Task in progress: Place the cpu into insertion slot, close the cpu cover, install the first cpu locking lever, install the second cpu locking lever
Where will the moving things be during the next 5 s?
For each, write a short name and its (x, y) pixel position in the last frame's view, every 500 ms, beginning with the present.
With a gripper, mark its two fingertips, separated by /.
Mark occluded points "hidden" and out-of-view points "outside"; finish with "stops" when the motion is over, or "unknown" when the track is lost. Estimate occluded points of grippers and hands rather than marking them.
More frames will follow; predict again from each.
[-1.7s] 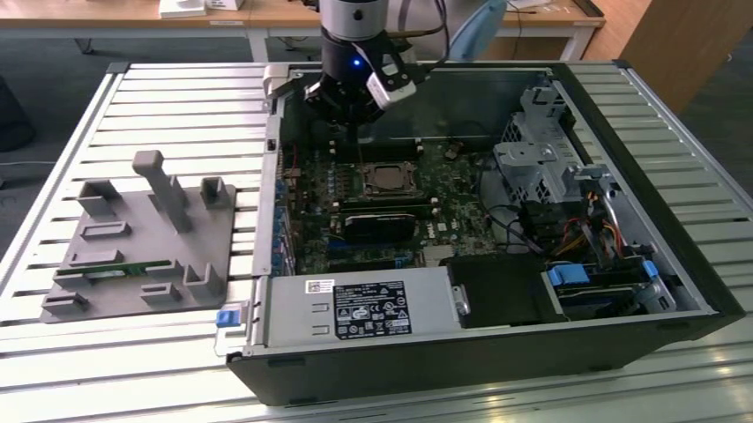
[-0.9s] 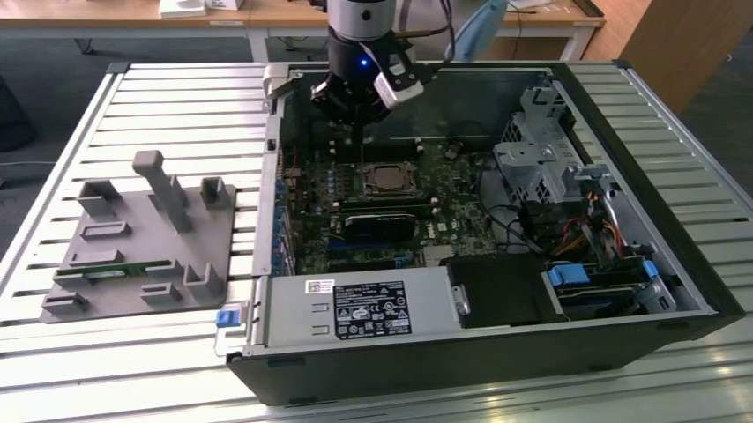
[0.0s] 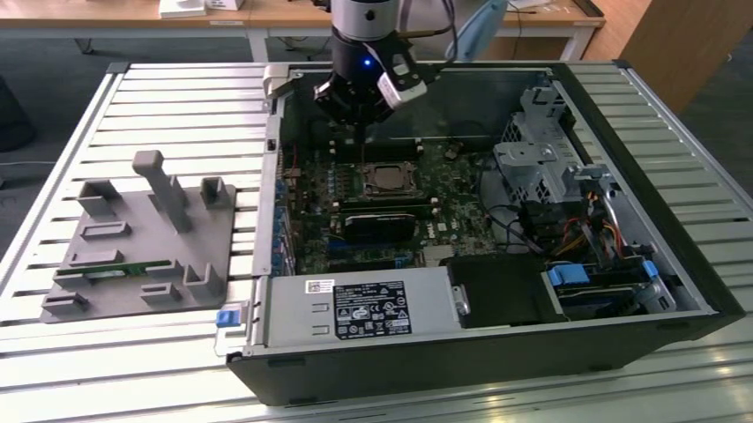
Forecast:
metal cpu locking lever: (362, 148) (365, 148) (371, 150) (384, 154) stops
gripper: (358, 148)/(358, 149) (360, 148)/(360, 149) (362, 148)/(362, 148) (367, 148)/(366, 148) (370, 148)/(369, 148) (370, 146)/(369, 146) (371, 148)/(370, 148) (378, 150)/(378, 150) (380, 154)/(379, 154) stops

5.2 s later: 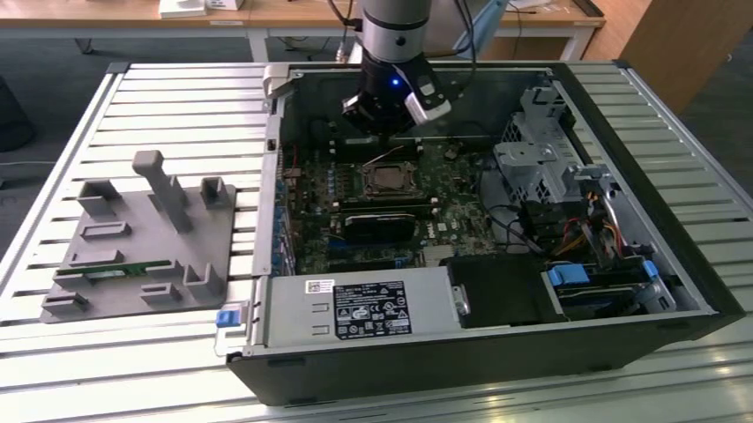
gripper: (381, 156)/(380, 156) (382, 156)/(382, 156) (383, 157)/(383, 157) (385, 157)/(385, 157) (388, 158)/(388, 158) (391, 159)/(391, 159) (393, 160)/(393, 160) stops

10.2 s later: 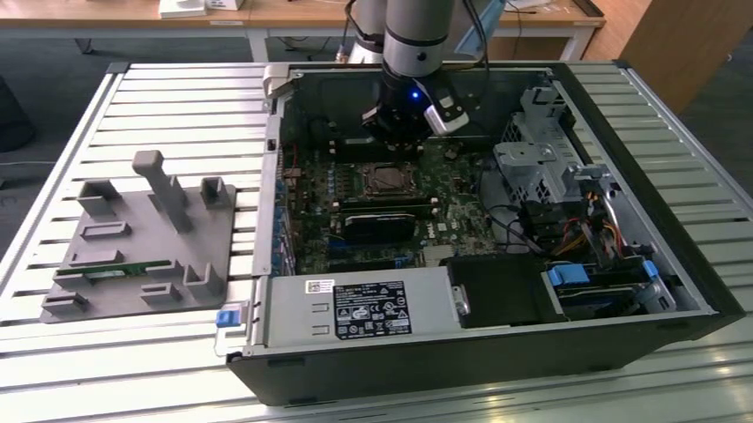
gripper: (397, 166)/(396, 166) (397, 164)/(396, 164) (398, 158)/(397, 158) (399, 151)/(398, 151) (399, 151)/(399, 151) (399, 152)/(399, 152) (400, 154)/(399, 154) (400, 155)/(399, 156) (400, 155)/(400, 155) (401, 149)/(401, 149) (402, 148)/(401, 148)

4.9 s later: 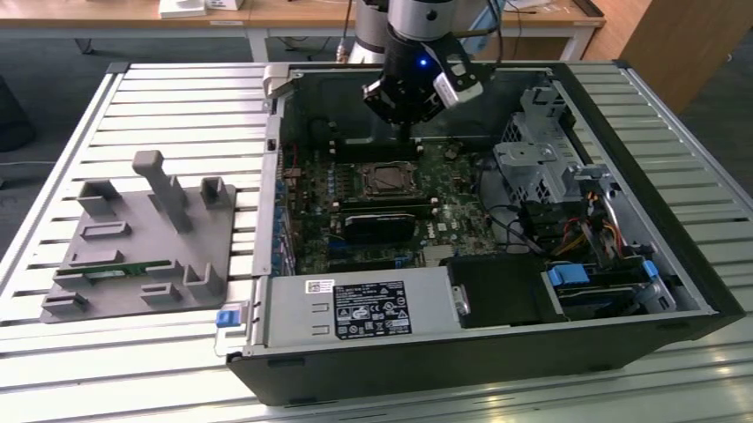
gripper: (401, 147)/(401, 147) (402, 152)/(402, 152) (402, 156)/(402, 156) (401, 158)/(401, 158) (401, 159)/(401, 159) (402, 161)/(401, 161) (402, 163)/(402, 163) (402, 167)/(402, 167) (402, 172)/(402, 172) (402, 175)/(402, 175) (402, 179)/(401, 180)

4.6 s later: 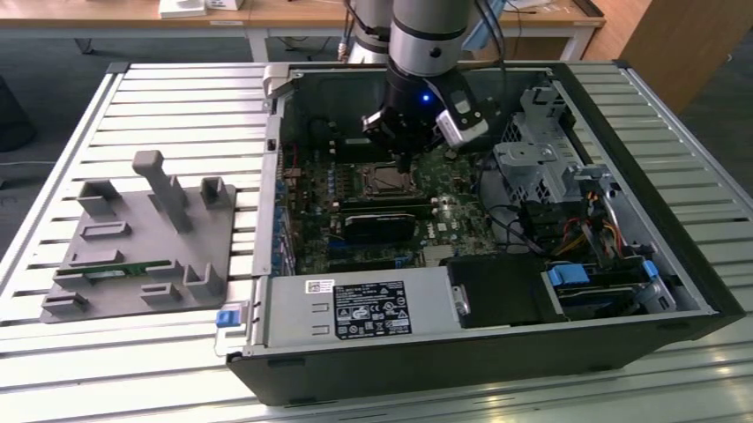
gripper: (402, 176)/(402, 176) (402, 180)/(401, 180) (401, 177)/(400, 177) (401, 182)/(401, 182) (401, 182)/(401, 182) (401, 182)/(401, 182) (402, 185)/(401, 185) (402, 188)/(401, 188) (400, 190)/(399, 190) (393, 192)/(392, 192) (387, 192)/(387, 192)

